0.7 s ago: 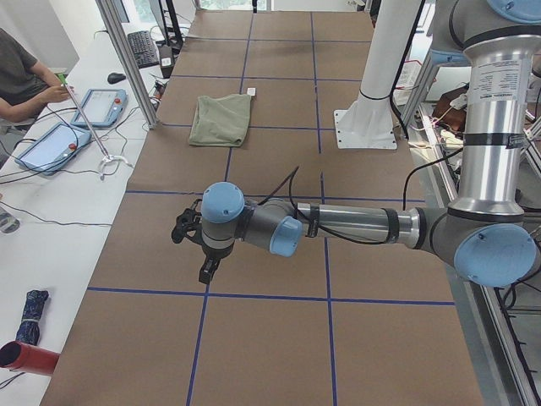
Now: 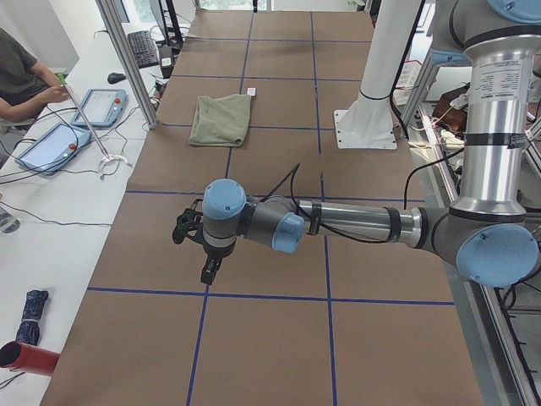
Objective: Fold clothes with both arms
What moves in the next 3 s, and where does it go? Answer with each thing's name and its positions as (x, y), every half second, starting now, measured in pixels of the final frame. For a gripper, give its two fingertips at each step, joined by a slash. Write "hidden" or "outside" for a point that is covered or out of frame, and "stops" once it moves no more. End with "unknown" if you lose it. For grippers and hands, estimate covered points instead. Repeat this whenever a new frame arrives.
robot's left gripper: (213, 280)/(224, 252) (214, 278)/(226, 250) (216, 275)/(227, 247) (222, 276)/(232, 248) (225, 281)/(234, 252) stops

